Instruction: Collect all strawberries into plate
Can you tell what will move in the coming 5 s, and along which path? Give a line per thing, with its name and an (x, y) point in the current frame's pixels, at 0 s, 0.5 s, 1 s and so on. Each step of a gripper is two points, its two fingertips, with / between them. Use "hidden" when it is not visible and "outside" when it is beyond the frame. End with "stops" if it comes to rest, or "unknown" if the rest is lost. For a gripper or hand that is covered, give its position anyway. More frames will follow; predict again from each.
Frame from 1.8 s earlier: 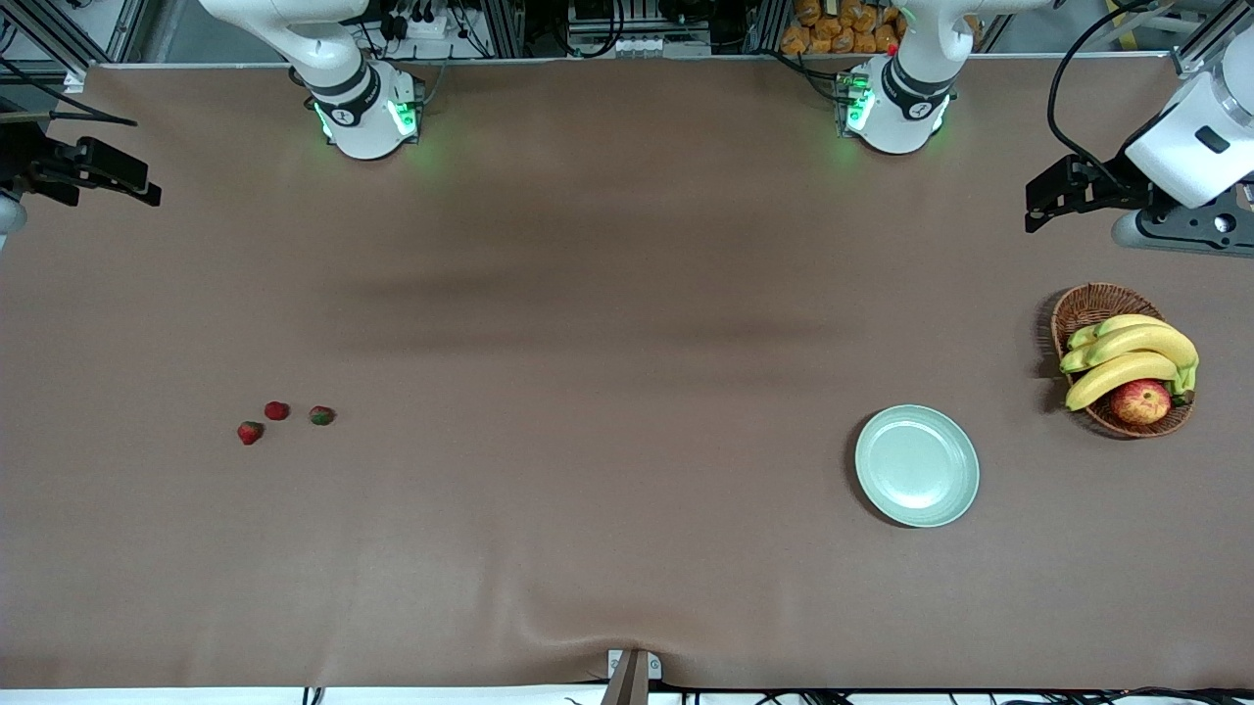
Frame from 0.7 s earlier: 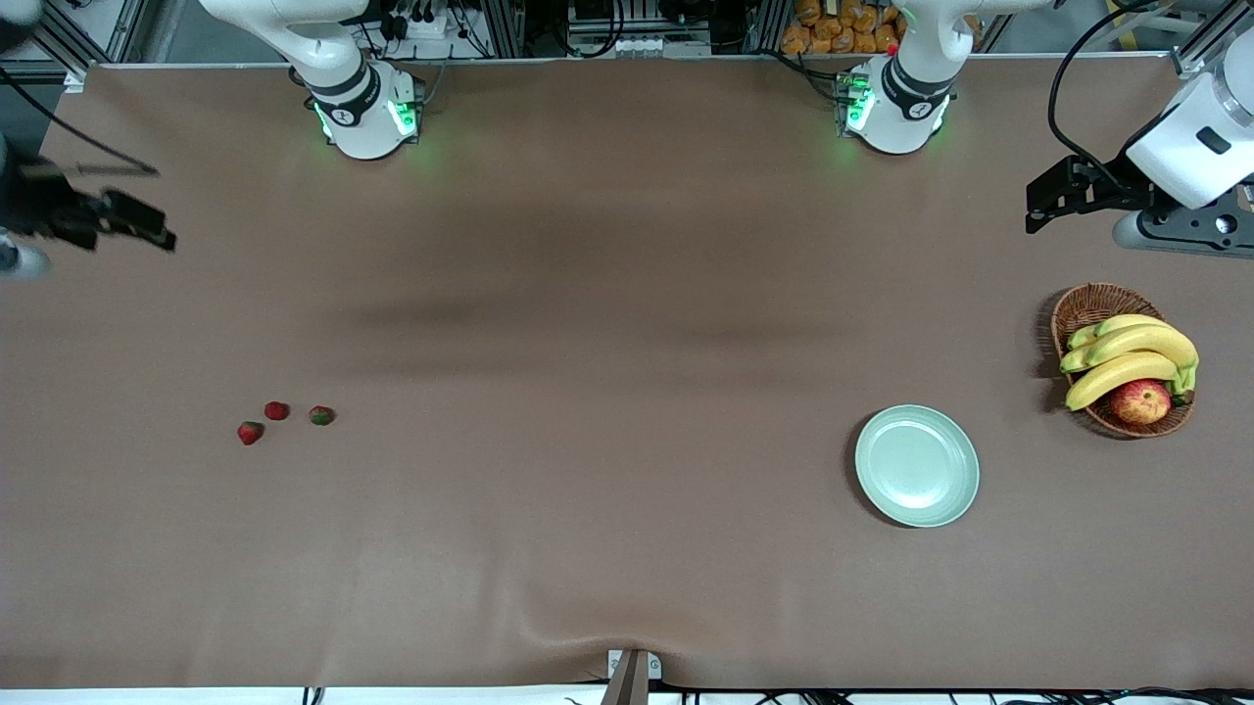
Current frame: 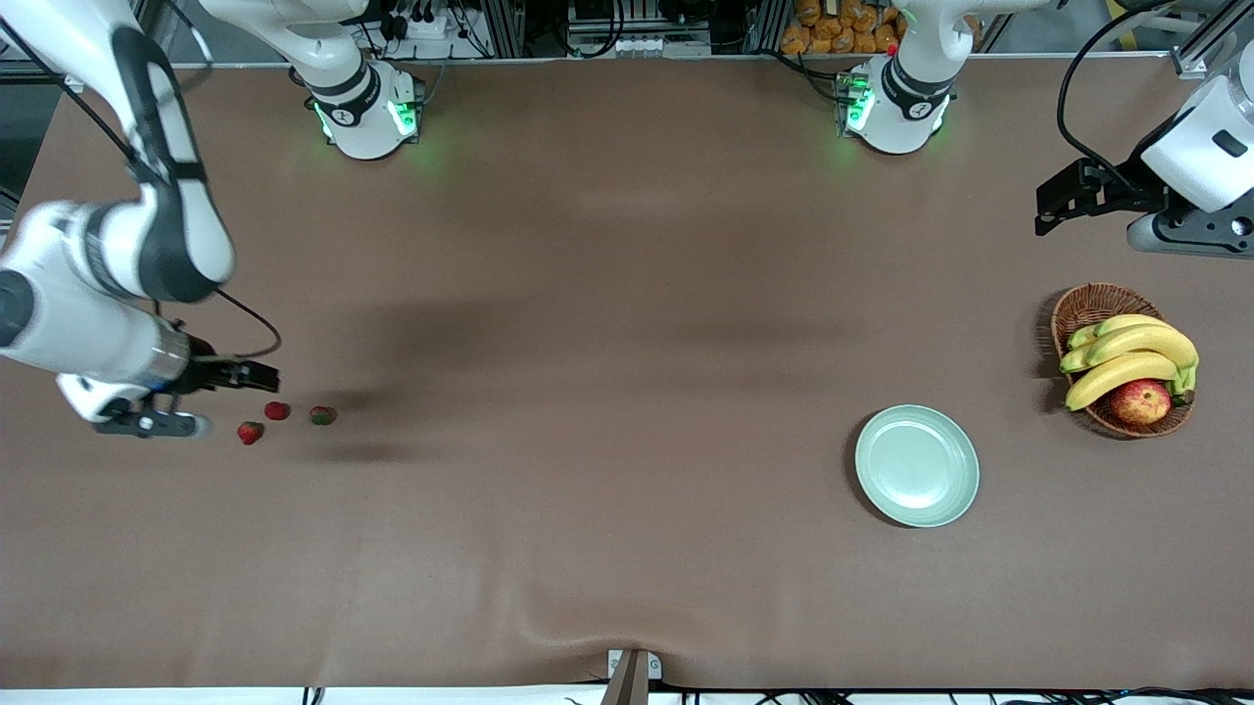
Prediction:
robot's left gripper: (1039, 230)/(1124, 237) (1039, 230)/(1124, 237) (1039, 230)/(1124, 237) (1039, 230)/(1124, 237) (1038, 232)/(1122, 239) (1024, 266)/(1104, 273) (1037, 356)/(1107, 356) (1010, 418)/(1072, 416) (995, 429)/(1056, 428) (904, 425)/(965, 424) (842, 417)/(904, 413)
robot's right gripper: (217, 385)/(275, 386) (268, 410)/(321, 410) (290, 412)/(340, 411) (300, 411)/(344, 410) (310, 409)/(343, 408) (316, 414)/(336, 412) (315, 418)/(333, 417) (365, 405)/(384, 404) (517, 350)/(536, 350) (597, 345)/(614, 345) (593, 364)/(629, 363)

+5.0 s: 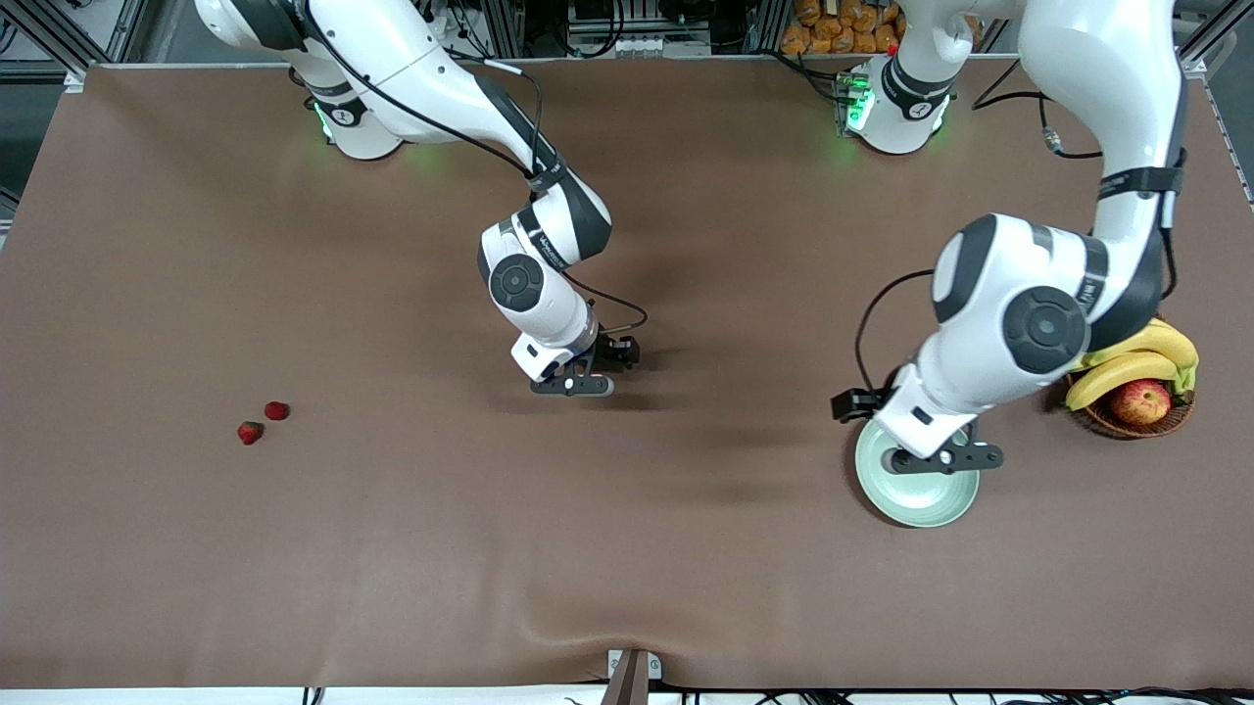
robot's left gripper: (842, 417)/(904, 413) (787, 400)/(849, 396) (695, 394)/(752, 390) (600, 373)/(653, 372) (580, 357)/(630, 360) (578, 356)/(625, 359) (589, 361)/(608, 361) (595, 362)/(612, 362) (714, 446)/(730, 436) (864, 499)/(876, 484) (911, 484)/(920, 468)
robot's right gripper: (593, 364)/(629, 363) (538, 383)/(588, 387) (365, 402)/(418, 408) (251, 422)/(306, 415) (219, 425)/(273, 418) (233, 423)/(284, 417) (242, 414)/(292, 408) (245, 411)/(294, 404) (256, 411)/(299, 406) (267, 412)/(293, 408) (271, 413)/(288, 411)

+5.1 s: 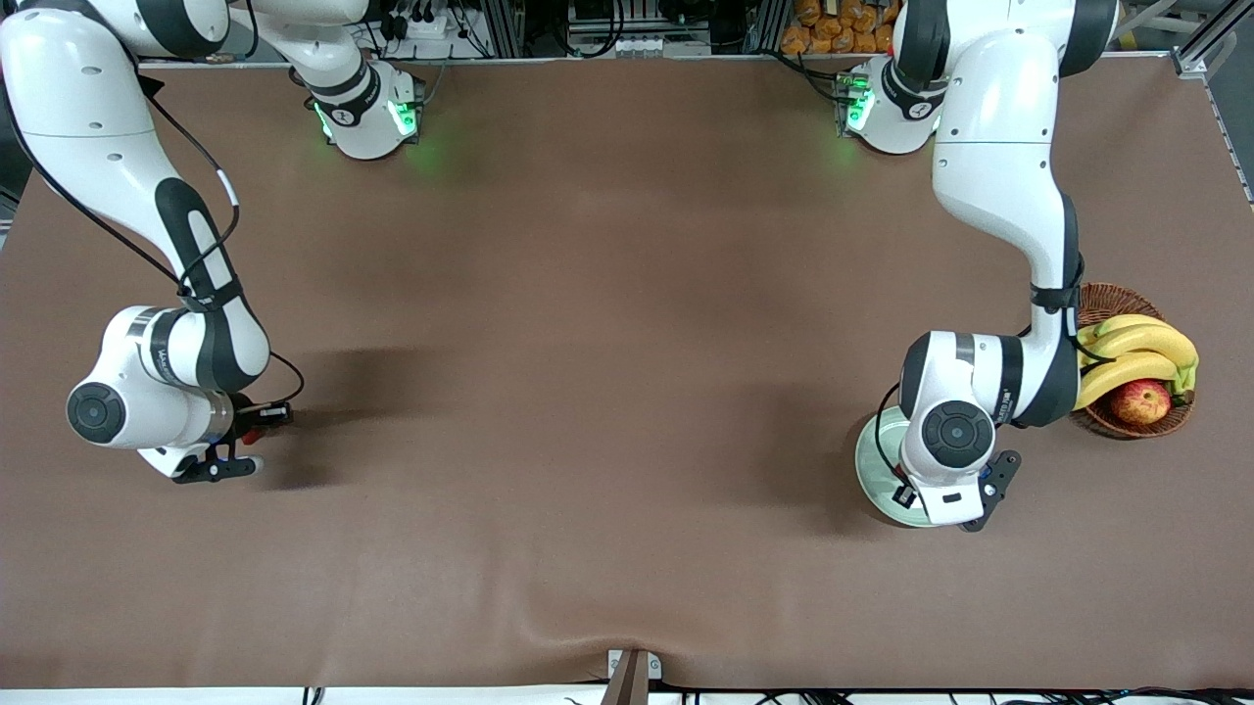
robot's left gripper: (909, 484)/(922, 462) (879, 492)/(909, 448) (831, 486)/(867, 445) (782, 468)/(825, 432) (743, 453)/(791, 423) (682, 438)/(732, 416) (590, 393)/(643, 383) (554, 374)/(605, 372) (539, 364)/(588, 368) (541, 367)/(586, 371) (550, 372)/(567, 372)
robot's right gripper: (271, 418)/(288, 416) (348, 412)/(366, 412) (493, 362)/(512, 363) (547, 360)/(564, 360) (540, 369)/(580, 368) (459, 397)/(512, 400) (292, 425)/(341, 417) (234, 450)/(283, 429) (212, 452)/(260, 432) (227, 446)/(272, 426) (238, 439)/(268, 426)

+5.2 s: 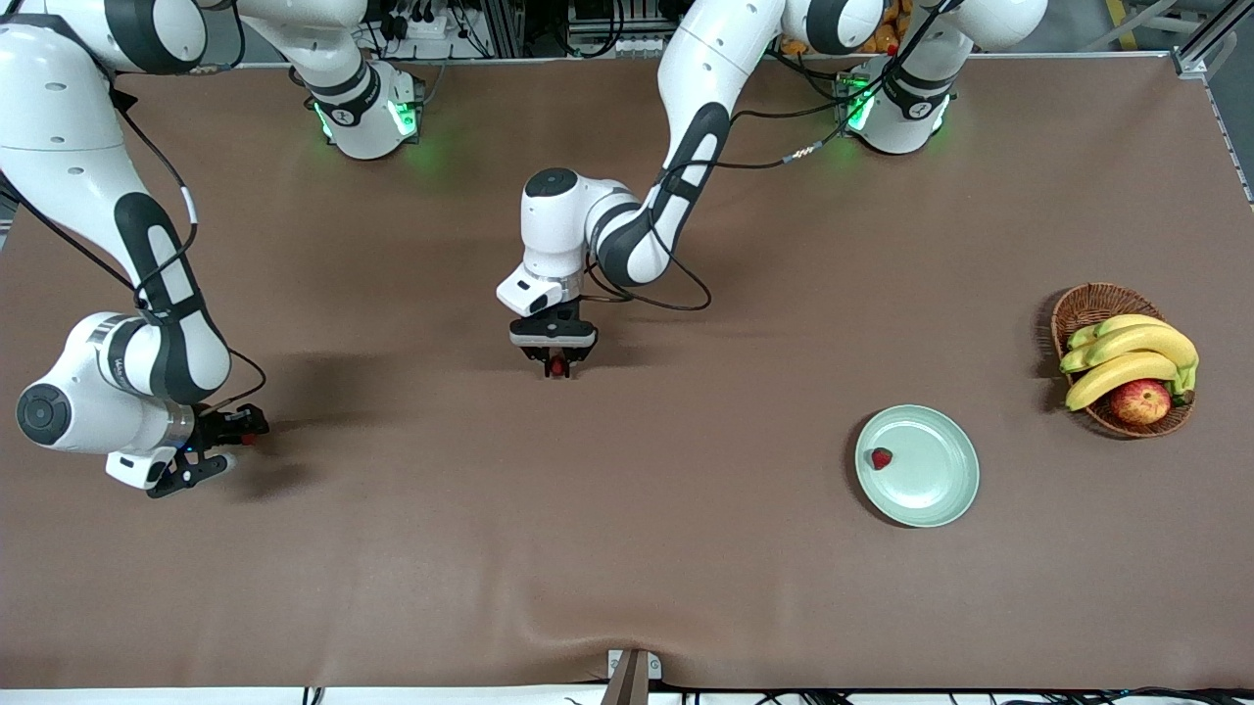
red strawberry: (556, 368) (613, 419) hidden hidden hidden (944, 497) stops
red strawberry: (249, 433) (249, 433) (267, 433) (335, 433) hidden hidden hidden hidden (578, 372) hidden (578, 372)
robot's left gripper: (546, 372)/(563, 373) (621, 435)/(638, 429) (825, 513)/(835, 497) (931, 506)/(936, 488) (937, 488)/(941, 471) (896, 500)/(911, 456) (792, 480)/(818, 432) (760, 479)/(788, 433) (688, 460)/(723, 422) (594, 416)/(642, 399) (561, 379)/(610, 375)
robot's right gripper: (237, 438)/(264, 427) (240, 436)/(256, 428) (247, 436)/(264, 429) (363, 423)/(382, 420) (474, 383)/(493, 383) (545, 367)/(564, 366) (568, 366)/(587, 363) (553, 379)/(596, 374) (463, 395)/(519, 396) (261, 316)/(329, 323) (94, 265)/(172, 266)

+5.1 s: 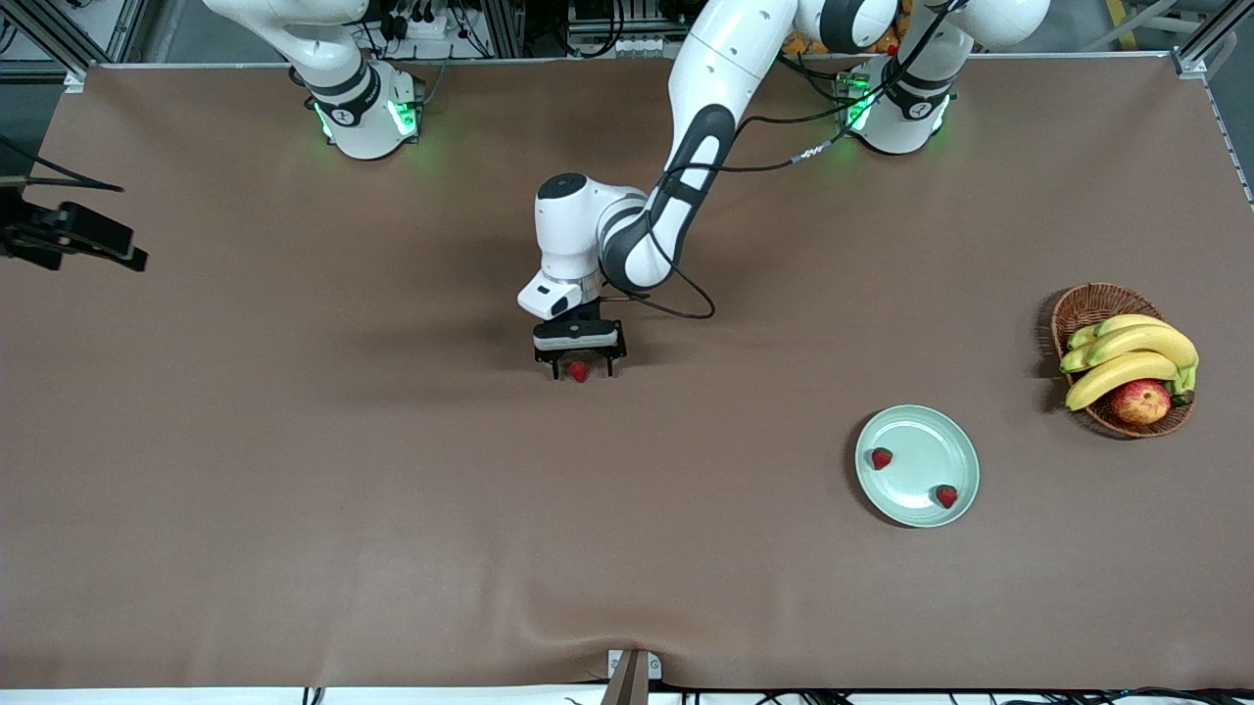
red strawberry: (578, 372) (577, 371) (580, 378) hidden hidden hidden (897, 486) stops
robot's left gripper: (556, 375)/(606, 371) (562, 374)/(589, 372) (566, 378)/(583, 376) (715, 472)/(729, 459) (916, 523)/(922, 504) (905, 491)/(911, 471) (929, 507)/(949, 454) (1034, 469)/(1068, 413) (1088, 378)/(1139, 328) (1081, 304)/(1152, 277) (1037, 232)/(1120, 232)
robot's right gripper: (66, 262)/(144, 262) (44, 246)/(122, 244) (45, 246)/(123, 244) (45, 246)/(123, 244) (43, 243)/(121, 242) (41, 240)/(119, 240) (42, 232)/(120, 232) (42, 226)/(120, 227) (40, 212)/(118, 213) (16, 182)/(99, 184) (16, 178)/(99, 182)

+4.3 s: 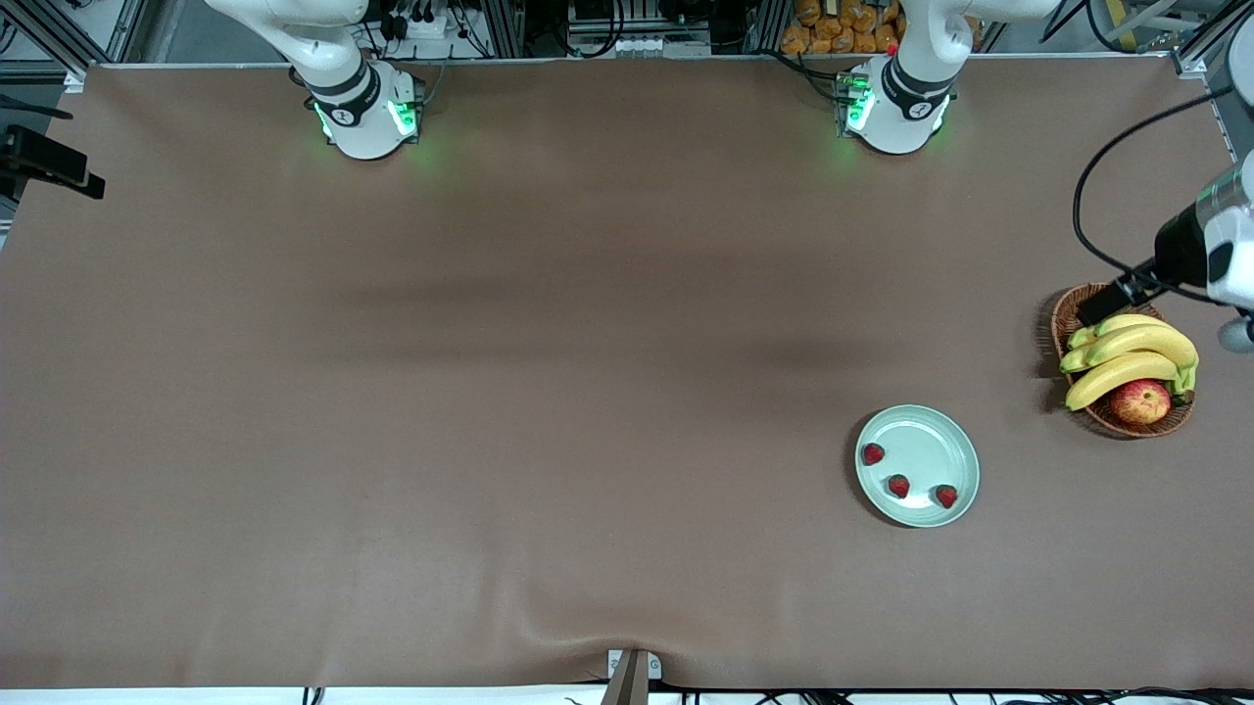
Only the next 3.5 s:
robot's left gripper: (1085, 322)/(1151, 286) (1064, 251)/(1145, 245) (1028, 218)/(1112, 223) (1039, 215)/(1122, 224) (1039, 231)/(1121, 239) (1058, 240)/(1139, 243) (1018, 233)/(1100, 242) (1018, 229)/(1099, 238)

